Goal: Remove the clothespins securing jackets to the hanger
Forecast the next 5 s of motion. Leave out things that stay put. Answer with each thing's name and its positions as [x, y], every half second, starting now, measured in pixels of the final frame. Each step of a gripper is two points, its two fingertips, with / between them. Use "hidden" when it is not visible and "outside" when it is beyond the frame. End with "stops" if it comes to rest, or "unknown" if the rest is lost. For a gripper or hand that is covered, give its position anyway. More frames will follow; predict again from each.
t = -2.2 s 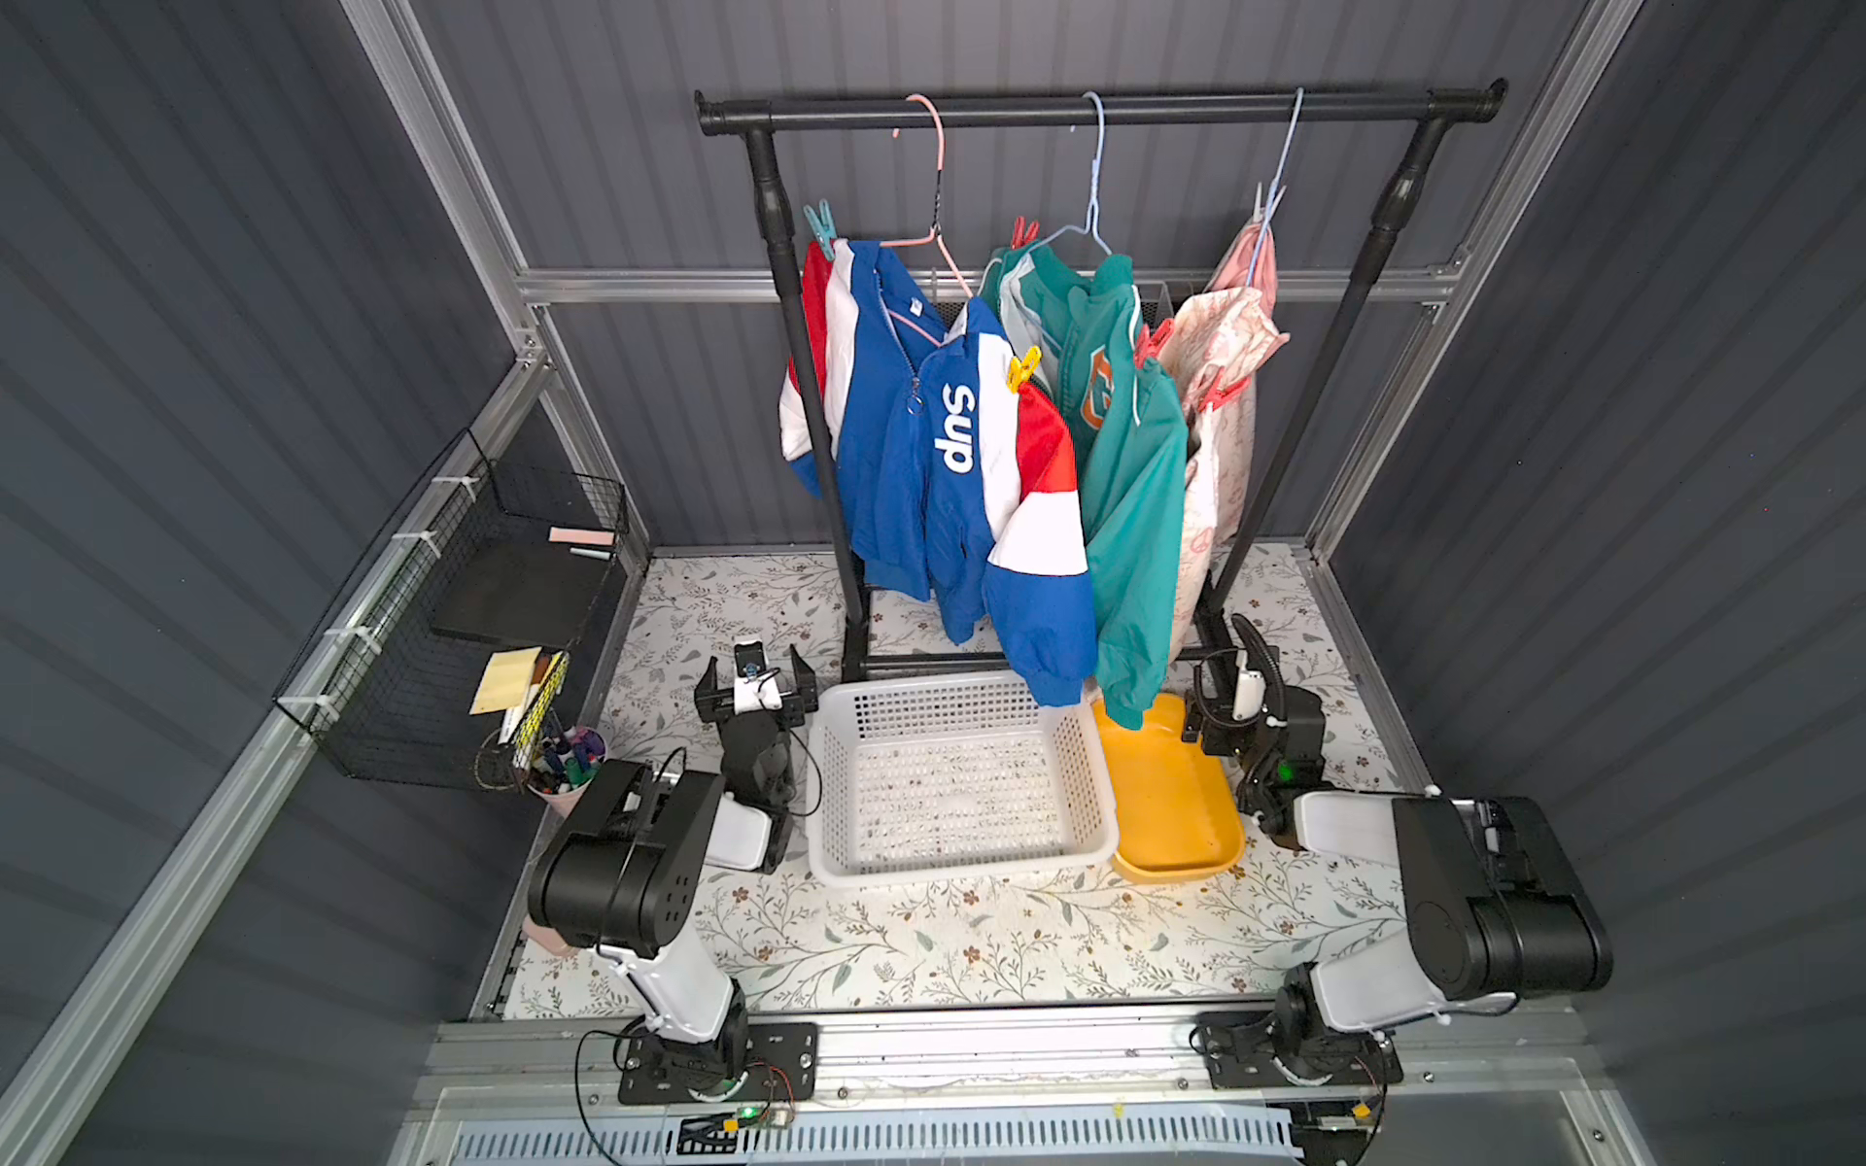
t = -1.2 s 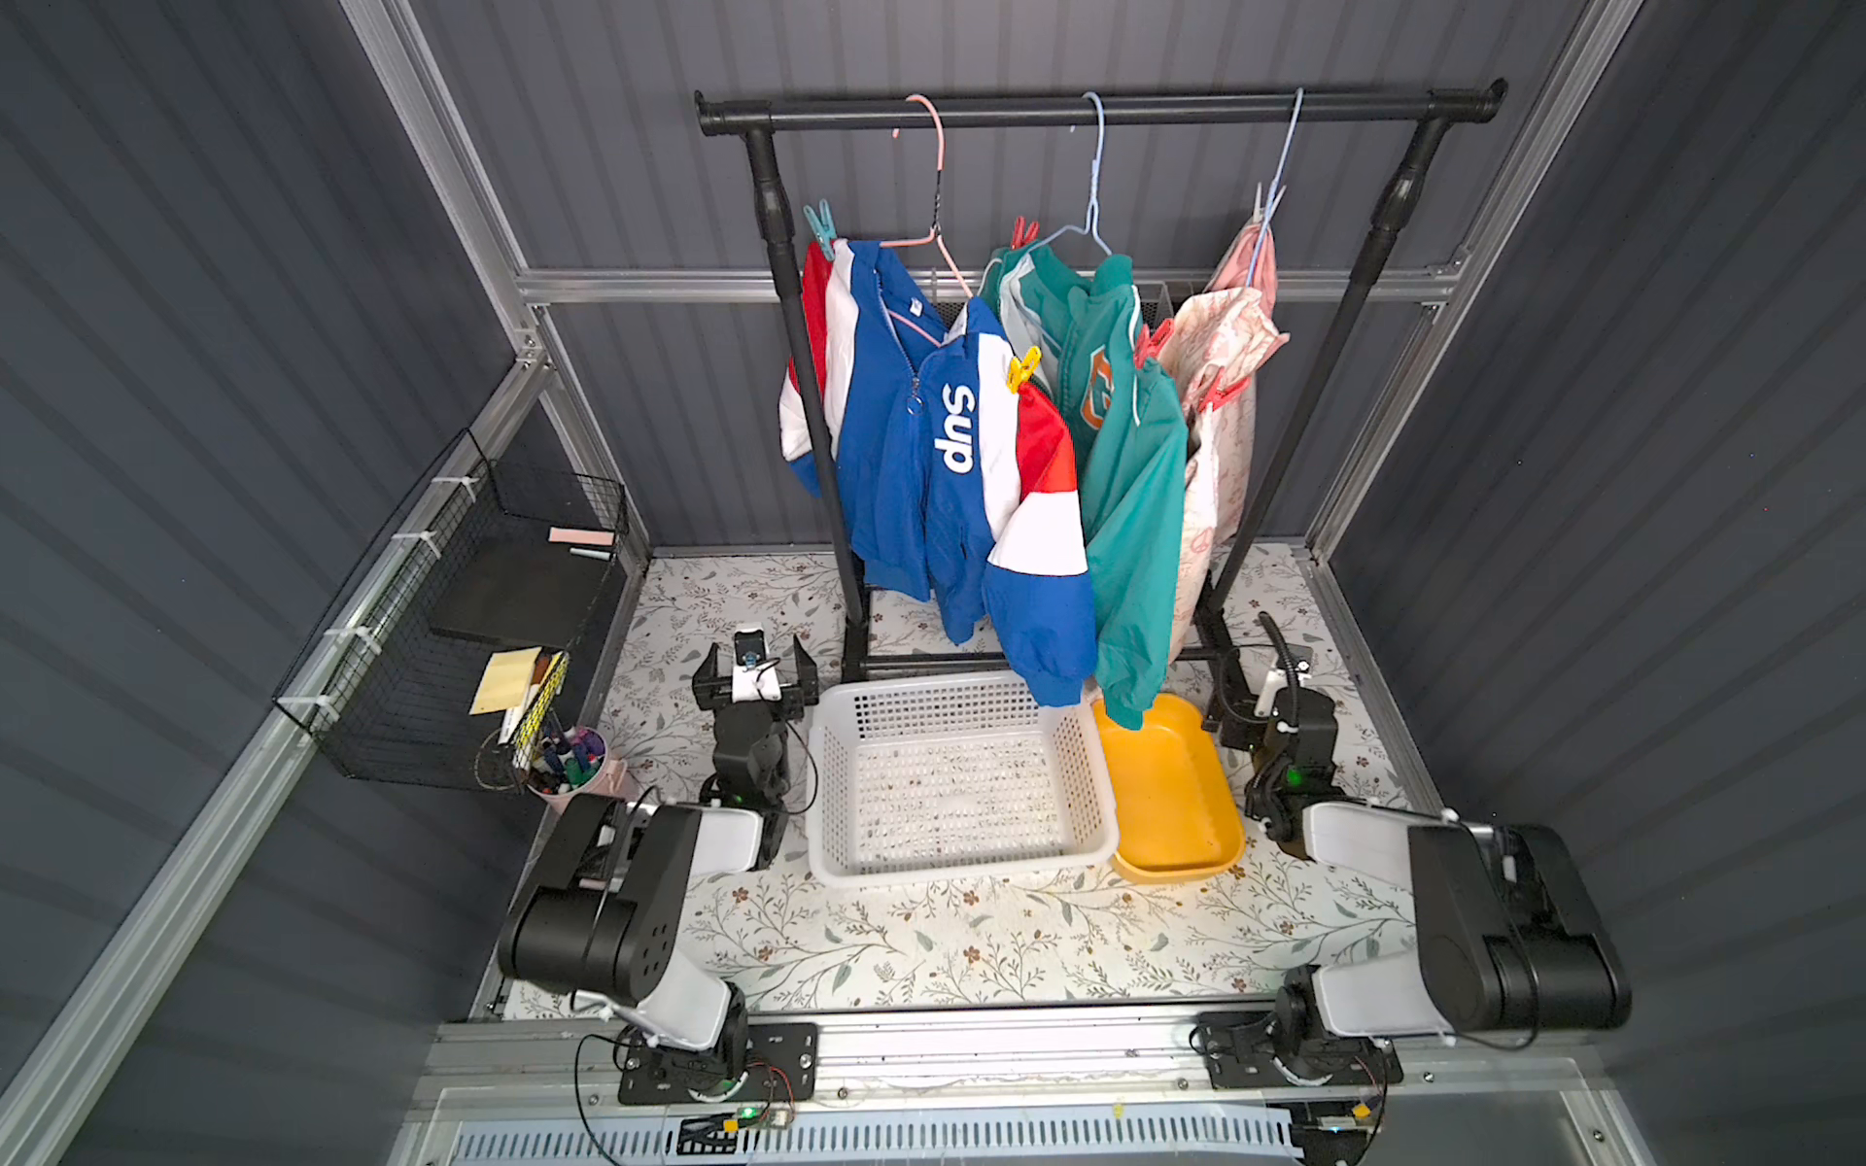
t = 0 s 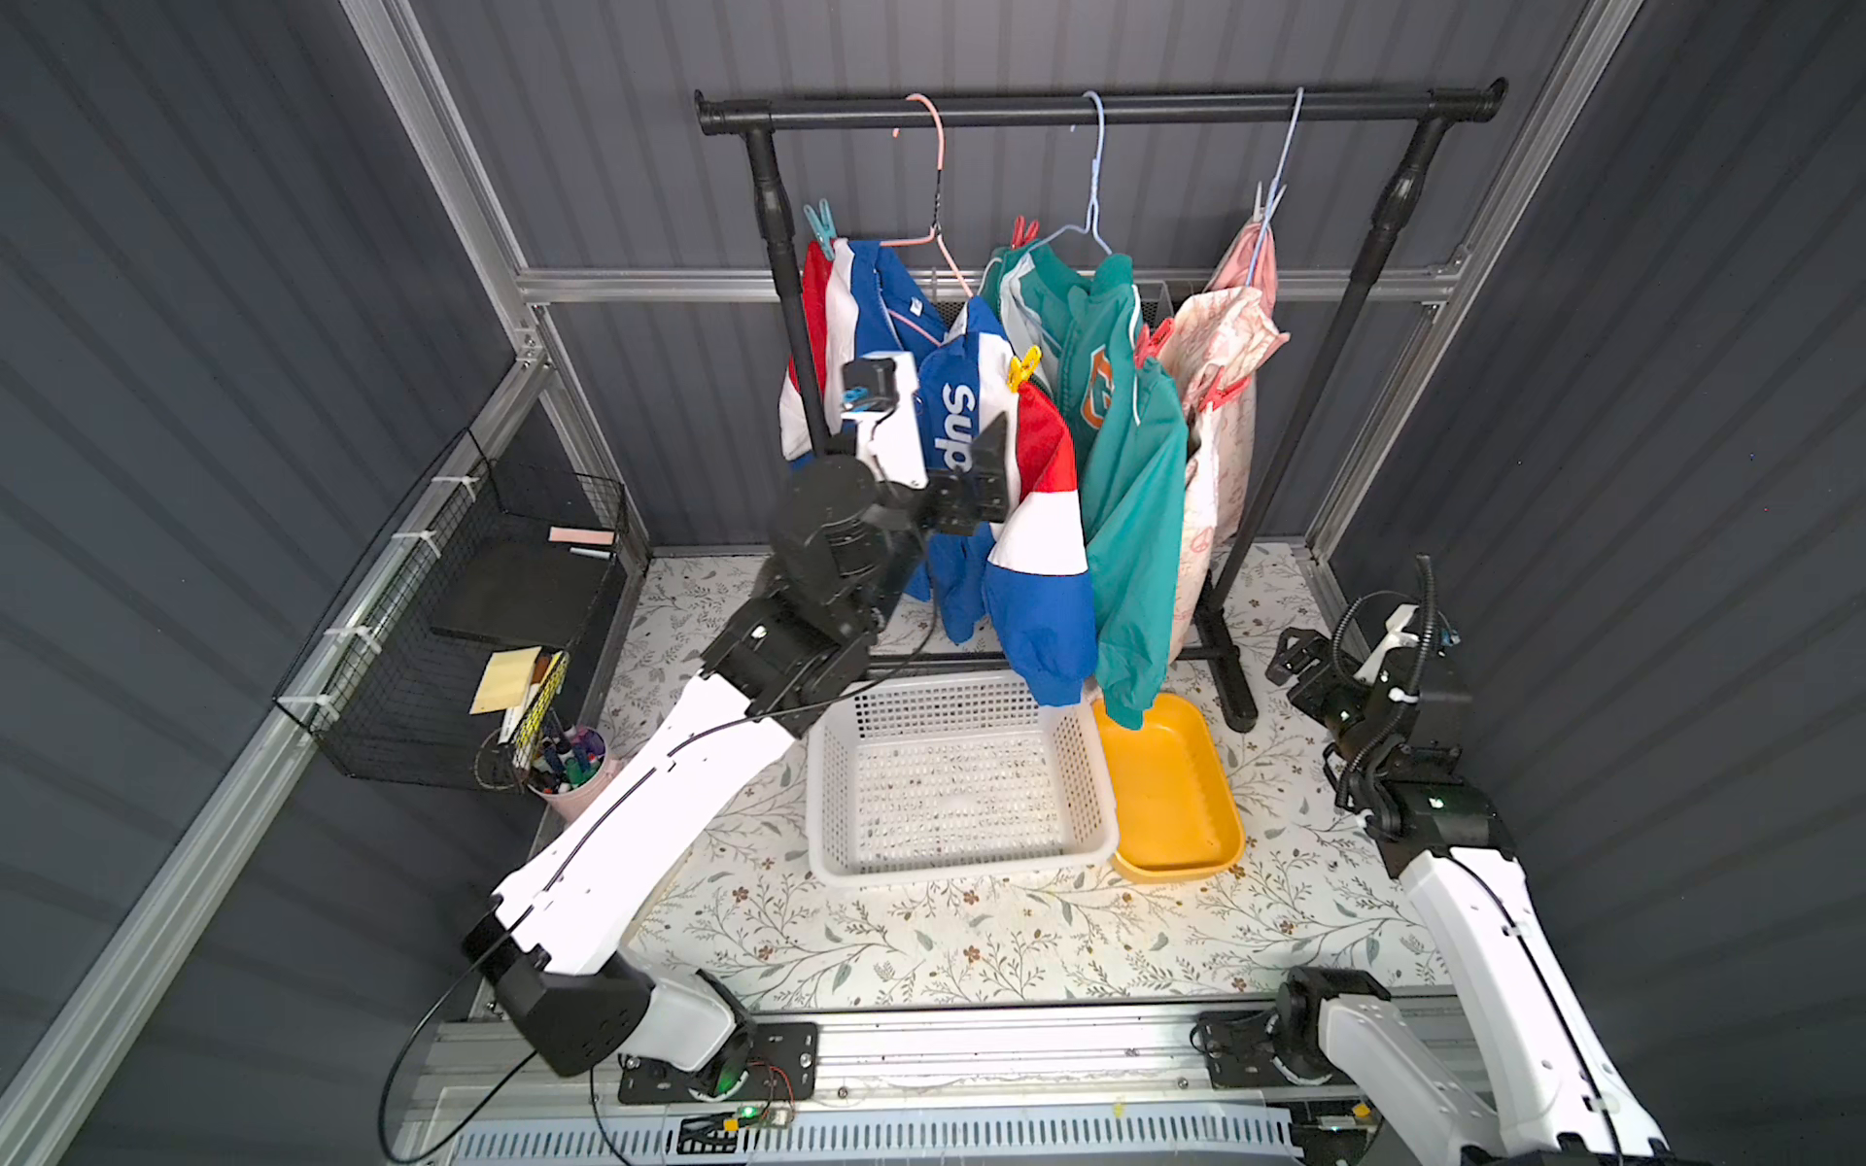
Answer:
blue, red and white jacket: [951, 461] [951, 461] [951, 461] [930, 452] [913, 434] [933, 452] [937, 453] [933, 452] [920, 446] stops
pink hanger: [927, 236] [927, 236] [927, 236] [918, 233] [910, 227] [918, 233] [924, 236] [919, 236] [907, 234] [895, 233] [883, 204]
yellow clothespin: [1023, 367] hidden hidden hidden hidden [1006, 373] [1018, 370] hidden hidden [936, 364] [904, 312]
teal clothespin: [822, 224] [822, 224] [822, 224] [825, 204] [822, 189] [825, 210] [818, 219] [825, 217] [838, 212] [851, 207] [863, 210]
robot's left gripper: [909, 414]/[1008, 421] [1017, 412]/[1119, 403] [1002, 420]/[1072, 410] [987, 403]/[1016, 397] [958, 408]/[1005, 404] [953, 392]/[1031, 391] [974, 377]/[1060, 371] [1008, 417]/[1087, 407] [998, 443]/[1038, 435] [972, 435]/[978, 435] [942, 405]/[948, 405]
robot's right gripper: [1287, 632]/[1352, 677] [1278, 626]/[1343, 666] [1269, 628]/[1333, 665] [1264, 628]/[1326, 664] [1257, 625]/[1317, 658] [1250, 619]/[1307, 652] [1245, 618]/[1301, 650] [1242, 619]/[1297, 650] [1239, 617]/[1291, 648] [1236, 617]/[1287, 646] [1225, 609]/[1283, 622]

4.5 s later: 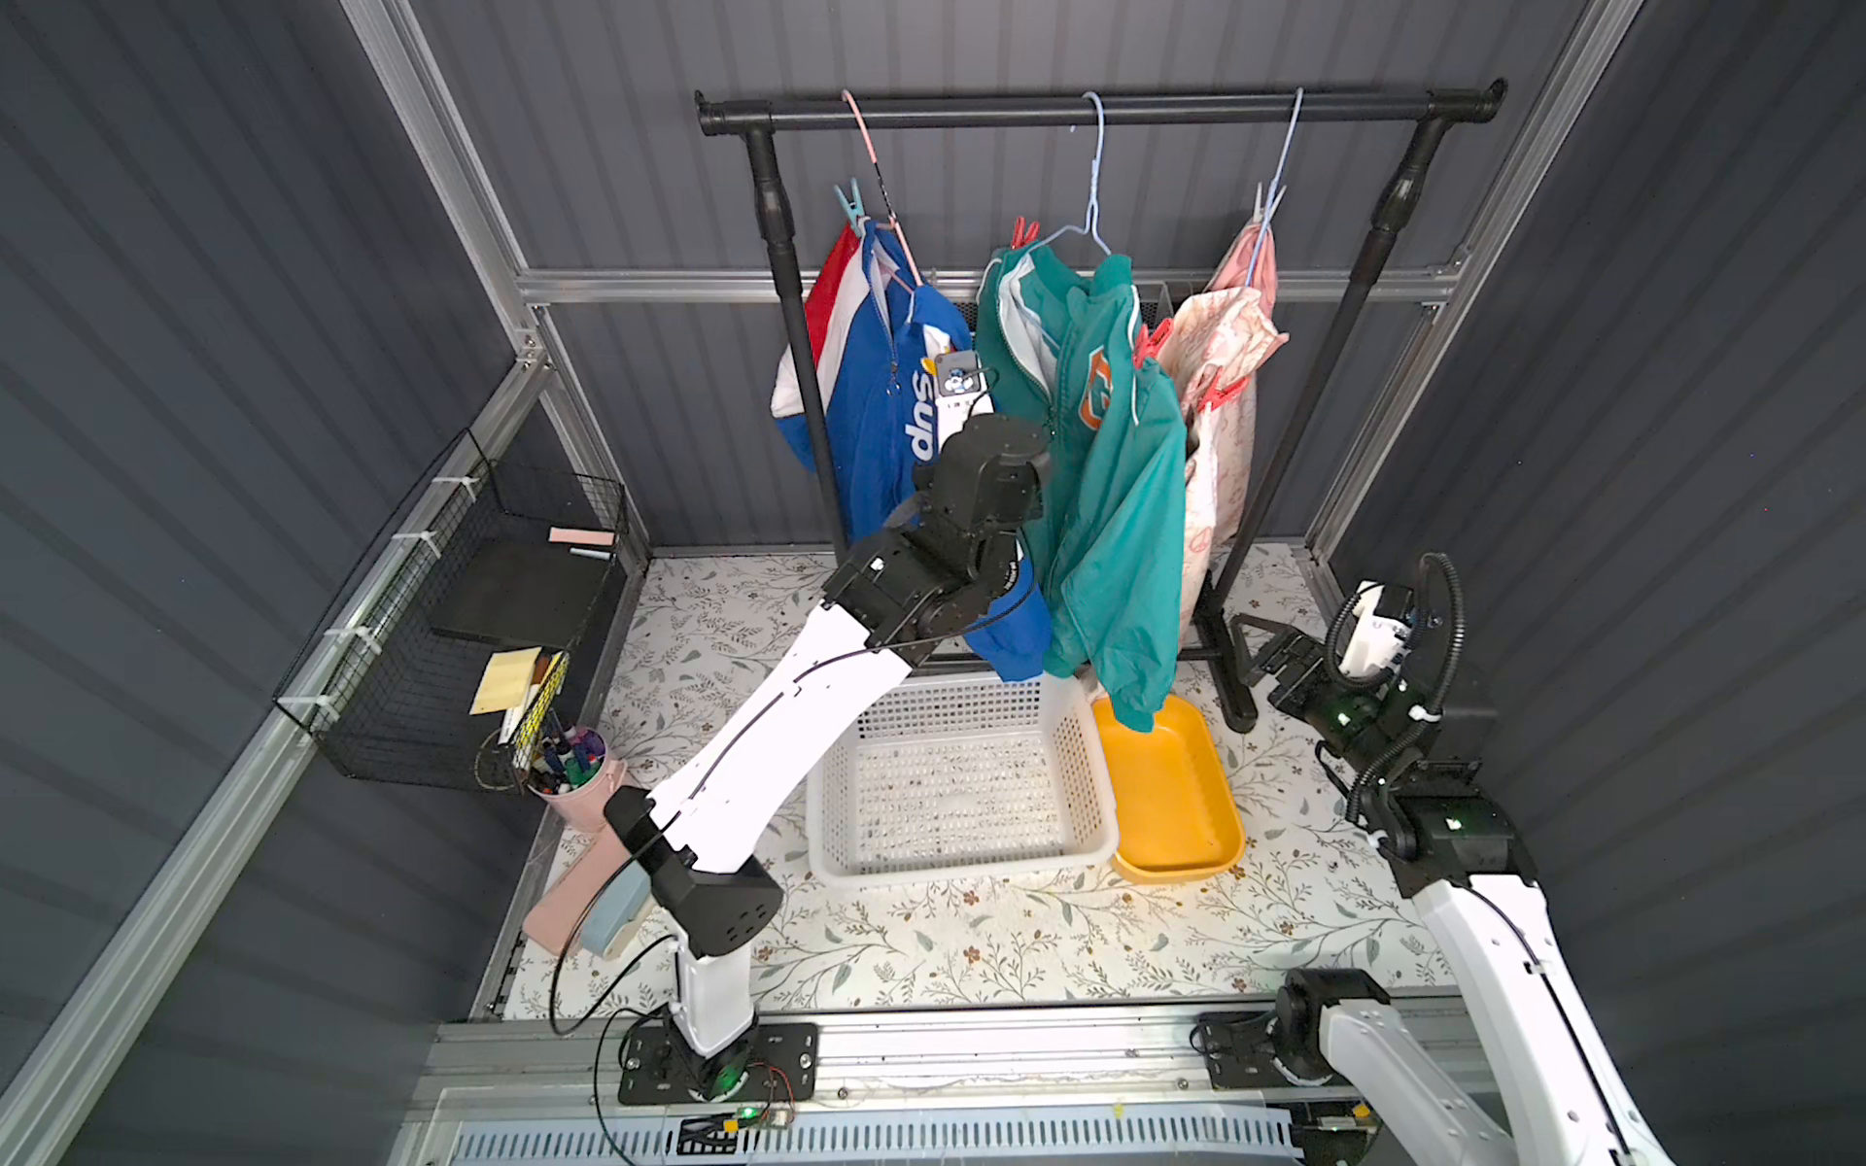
blue, red and white jacket: [907, 440] [910, 449] [942, 458] [934, 480] [898, 527] [886, 580] [901, 617] [918, 639] [930, 641] [942, 644] [968, 685]
pink hanger: [895, 233] [883, 204] [962, 192] [965, 197] [948, 218] [949, 269] [978, 320] [1008, 355] [1016, 379] [1025, 403] [1028, 476]
yellow clothespin: [936, 364] [904, 312] [945, 274] [906, 291] [853, 324] [824, 384] [834, 434] [859, 463] [885, 472] [910, 482] [929, 550]
teal clothespin: [851, 207] [863, 210] [948, 213] [984, 210] [1003, 229] [1031, 274] [1074, 319] [1110, 350] [1106, 367] [1103, 384] [1100, 448]
robot's left gripper: [972, 436]/[978, 435] [942, 405]/[948, 405] [947, 369]/[953, 371] [888, 378]/[895, 381] [825, 426]/[832, 430] [804, 492]/[811, 496] [808, 550]/[814, 555] [820, 567]/[826, 572] [802, 582]/[807, 588] [872, 569]/[878, 574] [900, 621]/[905, 625]
robot's right gripper: [1236, 617]/[1287, 646] [1226, 609]/[1283, 622] [1140, 618]/[1201, 603] [1083, 594]/[1143, 581] [1022, 569]/[1089, 553] [1061, 533]/[1131, 538] [1079, 502]/[1143, 519] [1071, 498]/[1129, 515] [1076, 486]/[1132, 505] [1031, 531]/[1067, 543] [1030, 571]/[1062, 581]

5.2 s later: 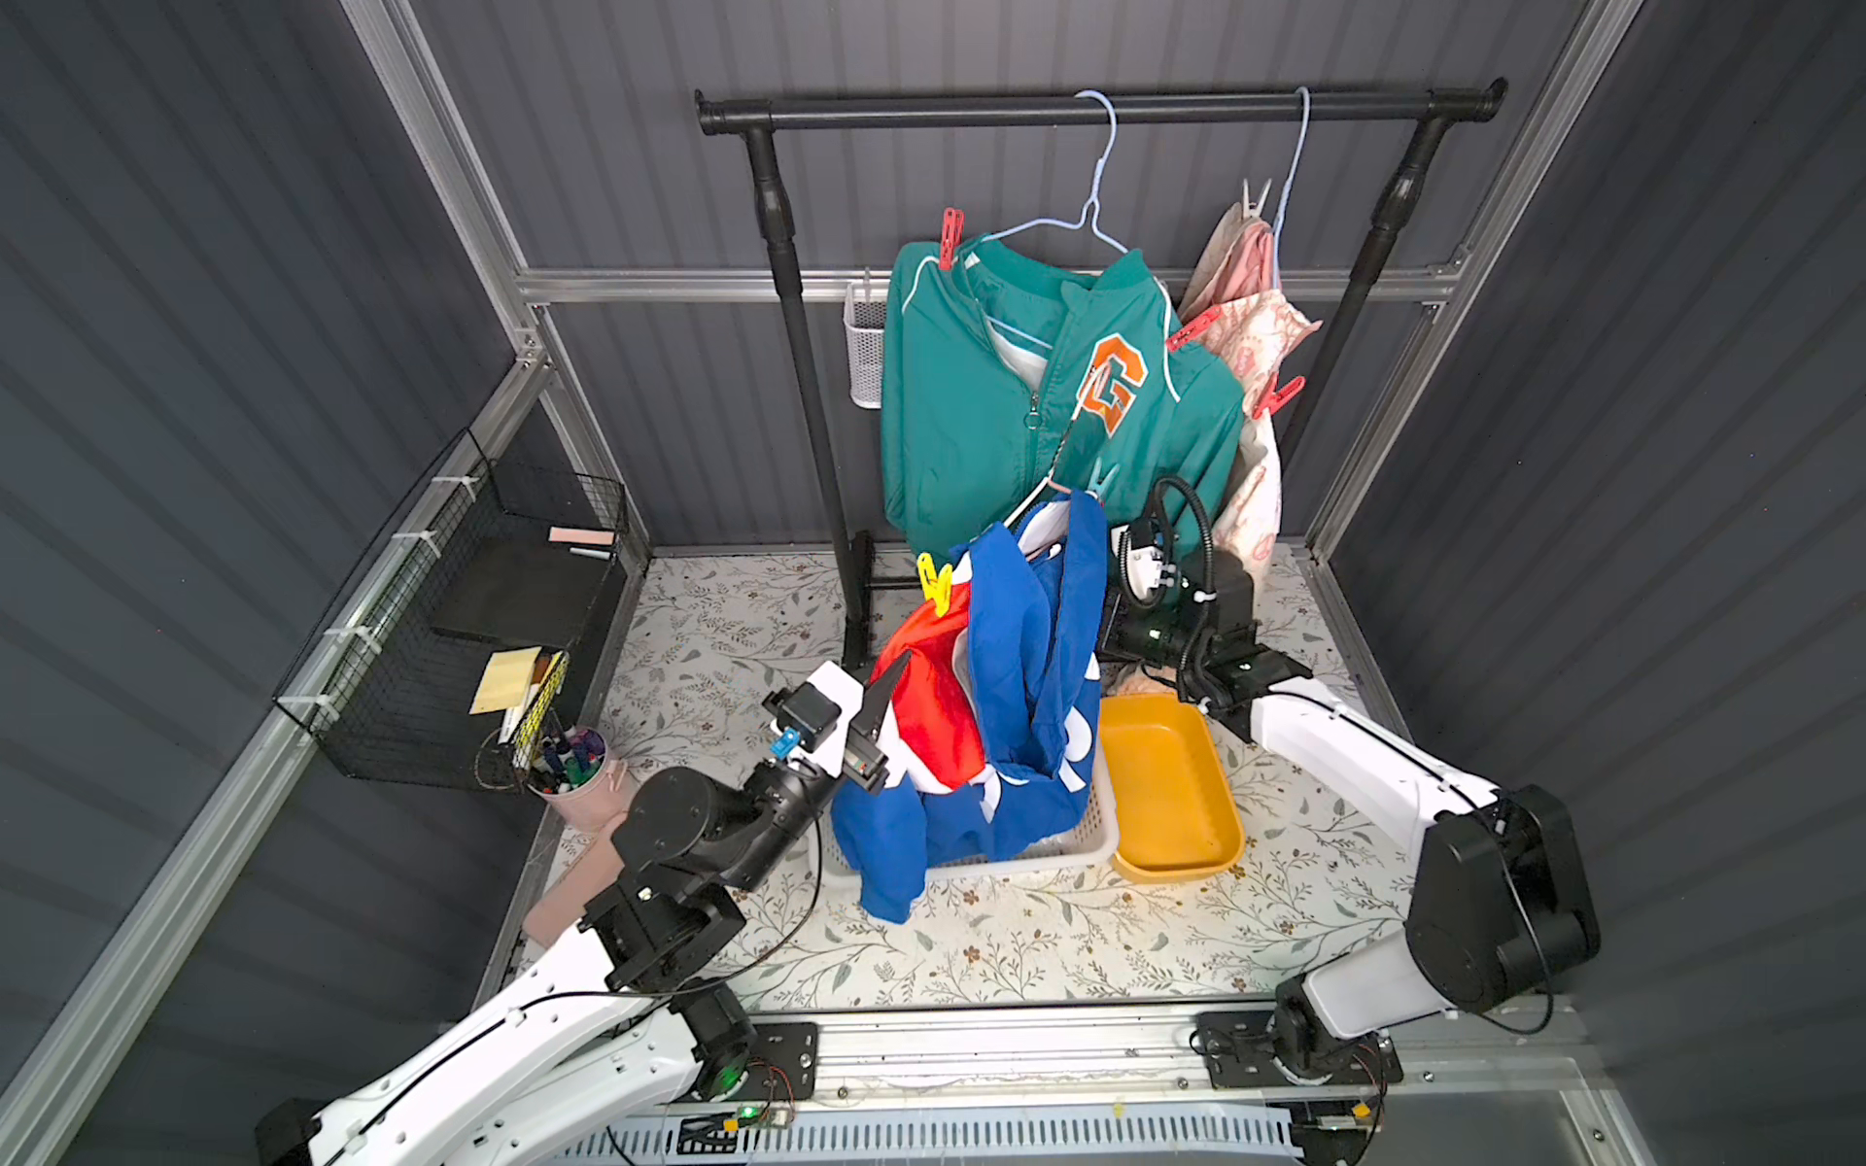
blue, red and white jacket: [980, 705] [974, 708] [980, 703] [975, 706] [970, 711] [968, 720] [967, 720] [960, 721] [945, 727] [959, 726] [965, 722]
pink hanger: [1029, 510] [1021, 516] [1041, 513] [1033, 526] [1026, 540] [1023, 557] [1022, 557] [1008, 563] [994, 575] [1021, 573] [1015, 574]
yellow clothespin: [936, 583] [945, 592] [980, 568] [965, 580] [952, 593] [945, 612] [939, 612] [908, 610] [889, 614] [915, 618] hidden
teal clothespin: [1099, 478] [1067, 466] [1076, 469] [1073, 482] [1068, 497] [1058, 516] [1058, 516] hidden hidden hidden hidden
robot's left gripper: [903, 647]/[907, 651] [915, 646]/[920, 648] [943, 615]/[947, 618] [943, 599]/[946, 603] [908, 649]/[912, 652] [902, 659]/[906, 662] [903, 661]/[907, 664] [855, 624]/[926, 680] [805, 556]/[898, 614] [842, 506]/[929, 568] [948, 483]/[1013, 556]
robot's right gripper: [1032, 599]/[1068, 611] [1038, 607]/[1078, 621] [1030, 607]/[1068, 622] [1034, 606]/[1072, 621] [1053, 583]/[1093, 588] [1056, 519]/[1088, 515] [1043, 504]/[1051, 503] [1026, 523]/[1029, 522] [1024, 526]/[1028, 525] [1052, 516]/[1056, 514] [1022, 527]/[1026, 524]

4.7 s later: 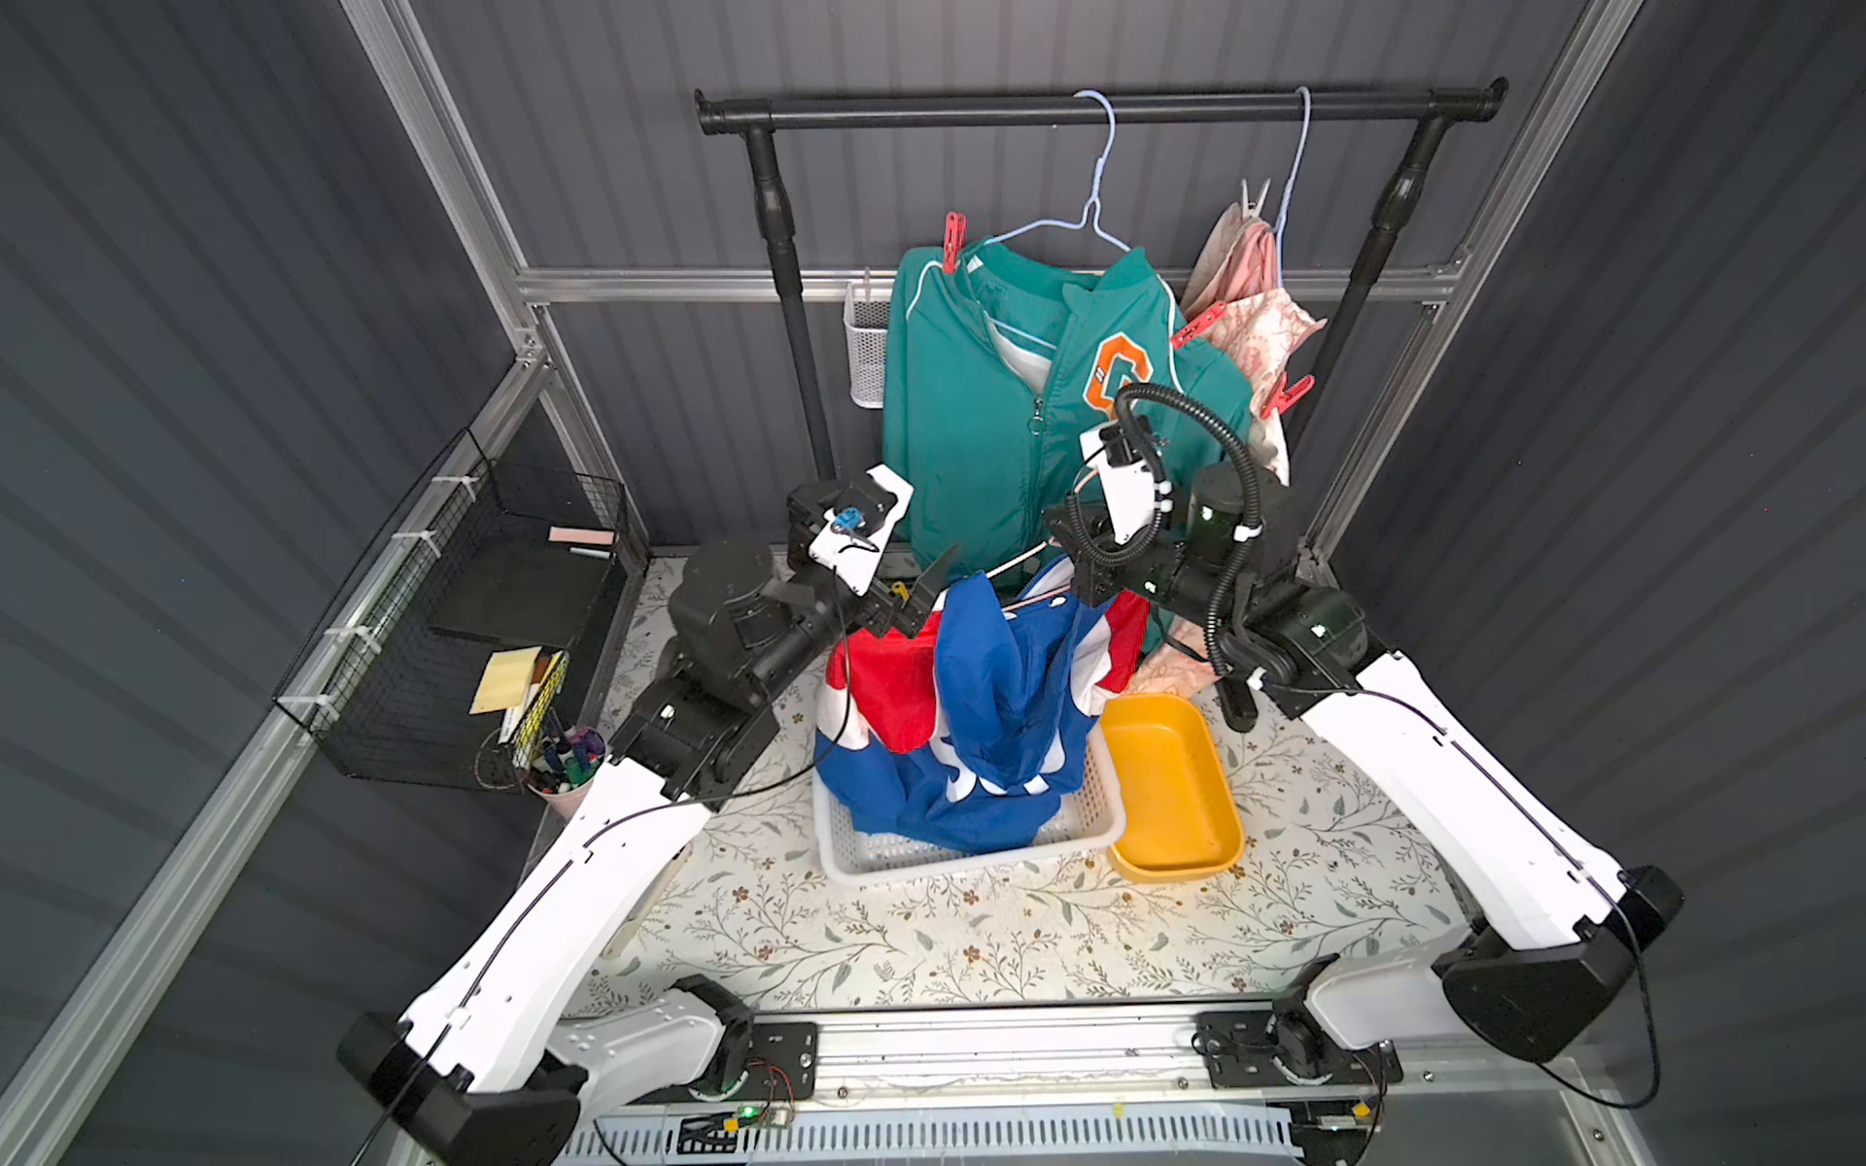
blue, red and white jacket: [965, 720] [965, 723] [965, 723] [959, 724] [953, 726] [931, 735] [913, 742] [925, 737] [945, 734] [958, 733] [964, 739]
pink hanger: [1021, 566] [1012, 580] [1006, 580] [980, 595] [953, 609] [911, 623] [897, 629] [915, 623] [952, 623] [973, 635] [995, 662]
teal clothespin: hidden hidden hidden hidden [1076, 560] [1051, 563] [1035, 568] [1043, 563] [1059, 567] [1058, 578] [1085, 597]
robot's left gripper: [874, 479]/[956, 545] [977, 511]/[1030, 581] [1006, 553]/[1012, 561] [985, 590]/[987, 593] [937, 606]/[939, 609] [893, 625]/[896, 628] [887, 628]/[890, 630] [908, 621]/[910, 624] [948, 612]/[950, 615] [954, 632]/[956, 633] [991, 664]/[994, 666]
robot's right gripper: [1044, 514]/[1048, 511] [1019, 528]/[1023, 525] [1014, 530]/[1018, 527] [986, 545]/[1047, 502] [1137, 509]/[1200, 514] [1104, 567]/[1136, 581] [1007, 642]/[1027, 650] [1048, 642]/[1080, 662] [1130, 590]/[1181, 616] [1111, 584]/[1164, 614] [1095, 580]/[1138, 612]

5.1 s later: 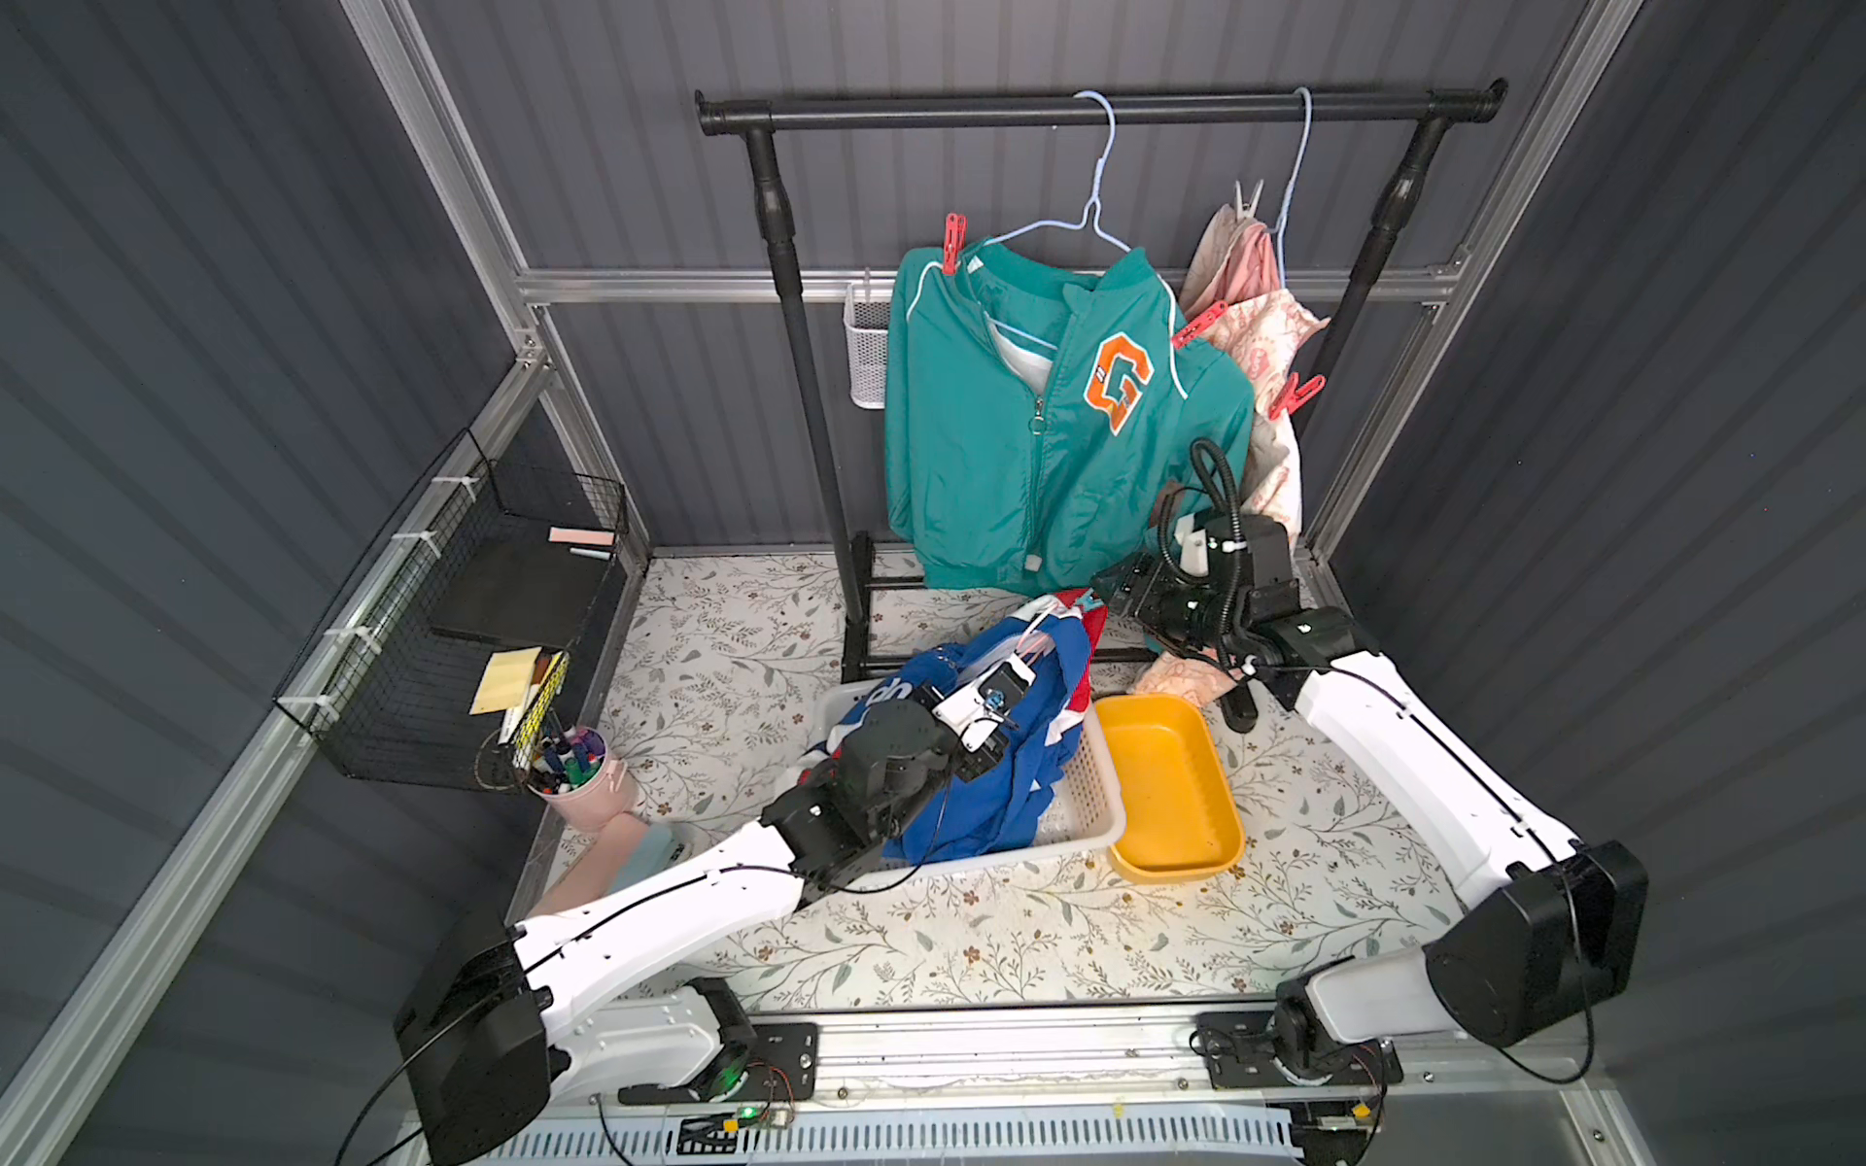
pink hanger: [1000, 668] [1021, 697] [1023, 697] [1023, 700] [1029, 708] [1029, 711] [1029, 711] [1029, 711] [1028, 706] [1023, 681] [1021, 670]
teal clothespin: [1090, 600] [1102, 618] [1102, 621] [1102, 624] [1102, 627] [1102, 627] [1099, 630] [1160, 659] [1160, 776] [1146, 782] [1140, 784]
robot's left gripper: [999, 668]/[1001, 671] [1021, 689]/[1023, 692] [1025, 694]/[1027, 696] [1025, 696]/[1028, 698] [1030, 705]/[1033, 708] [1033, 708]/[1036, 710] [1032, 709]/[1035, 711] [1030, 710]/[1033, 712] [1035, 719]/[1037, 721] [1016, 682]/[1018, 684] [1019, 669]/[1021, 671]
robot's right gripper: [1093, 579]/[1135, 611] [1092, 580]/[1125, 606] [1100, 602]/[1136, 629] [1101, 608]/[1129, 633] [1102, 608]/[1120, 627] [1106, 616]/[1116, 628] [1105, 622]/[1110, 628] [1178, 653]/[1184, 659] [1166, 757]/[1190, 778] [1093, 690]/[1142, 699] [1032, 668]/[1072, 658]

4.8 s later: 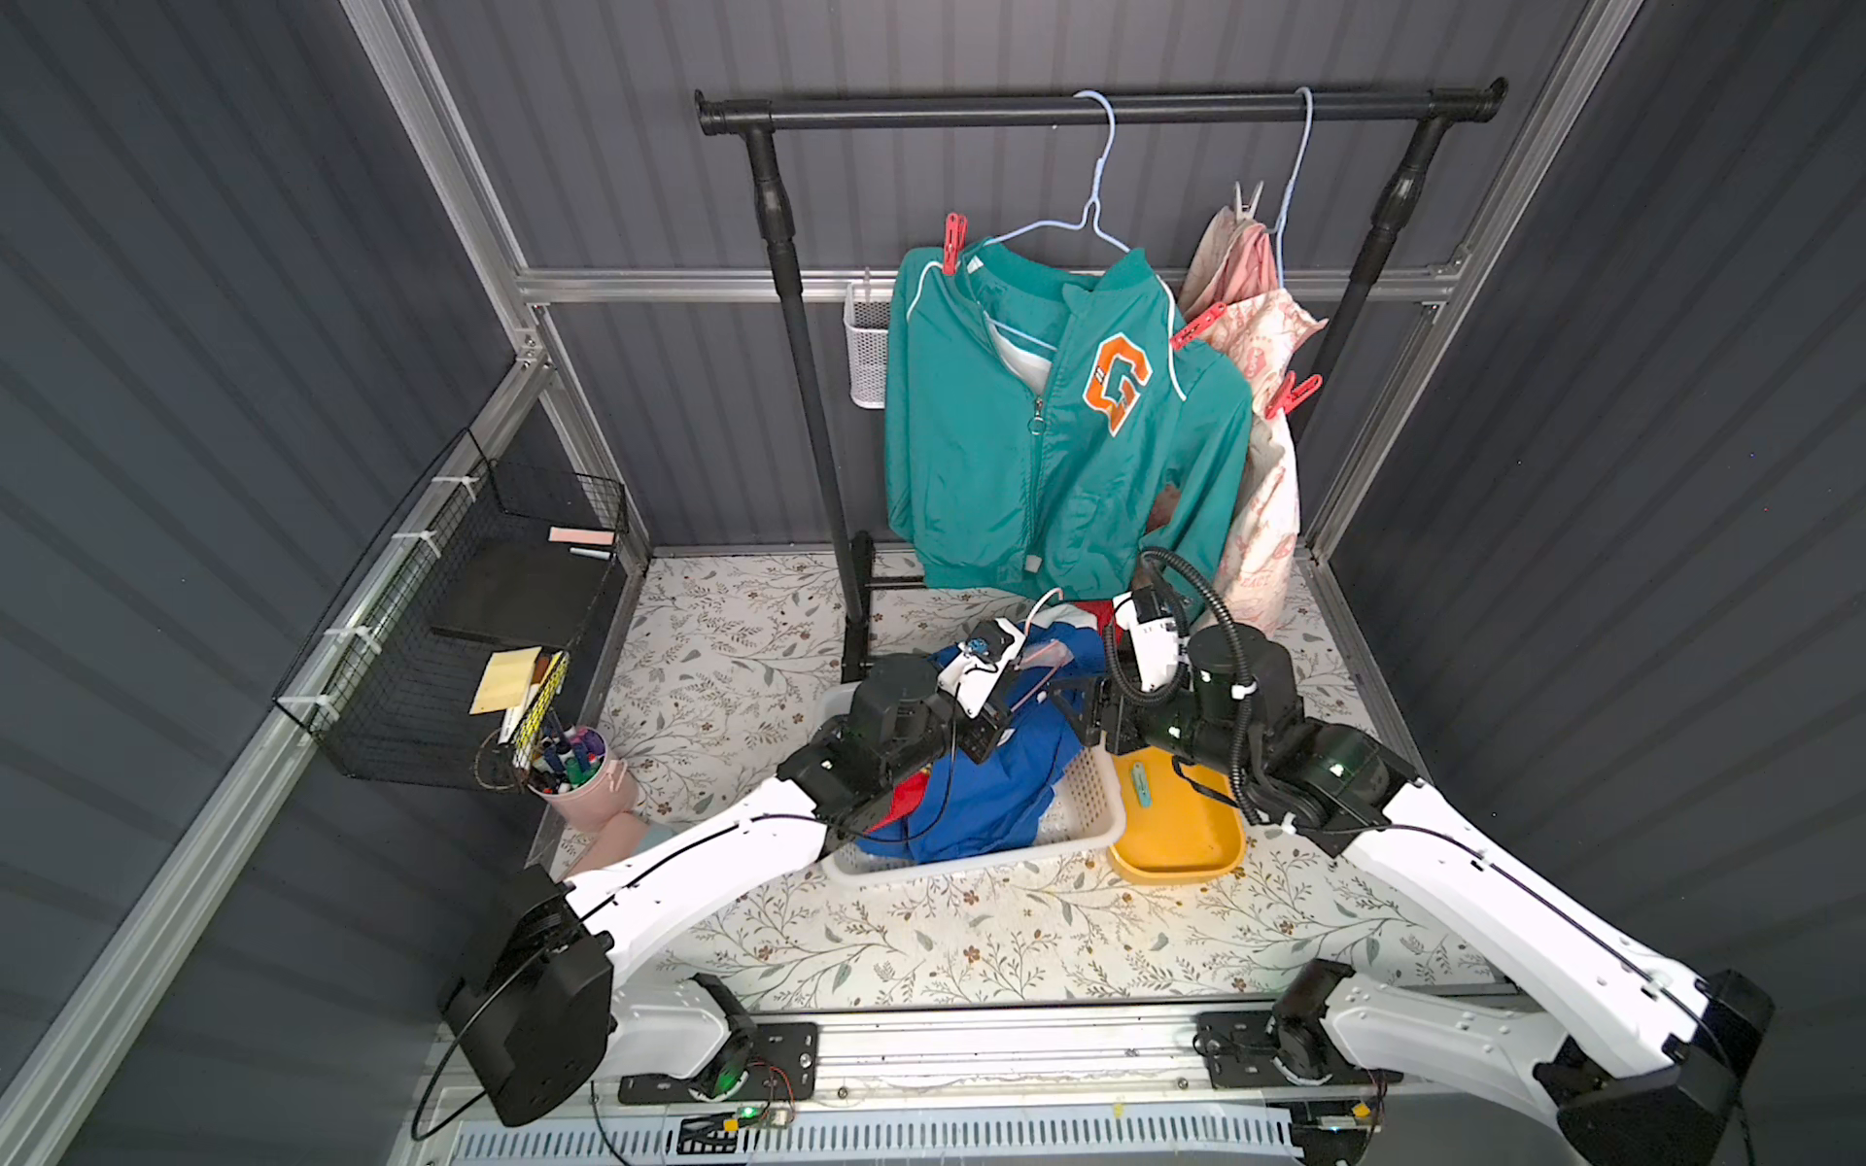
yellow clothespin: hidden [924, 770] hidden [913, 729] [925, 720] [925, 703] [923, 690] [924, 690] [926, 695] [917, 668] [926, 630]
robot's left gripper: [1016, 666]/[1018, 668] [1022, 671]/[1024, 673] [1015, 641]/[1041, 667] [942, 595]/[1005, 652] [888, 615]/[943, 664] [915, 652]/[953, 697] [929, 668]/[954, 699] [932, 672]/[950, 694] [935, 677]/[942, 685] [917, 628]/[923, 632] [922, 598]/[928, 602]
robot's right gripper: [1050, 686]/[1095, 677] [1016, 647]/[1047, 638] [1027, 640]/[1031, 638] [1035, 628]/[1039, 626] [1049, 621]/[1052, 620] [1051, 618]/[1053, 617] [1054, 615]/[1057, 614] [1055, 612]/[1057, 611] [1055, 613]/[1057, 612] [1046, 616]/[1049, 615] [1012, 621]/[1048, 606]

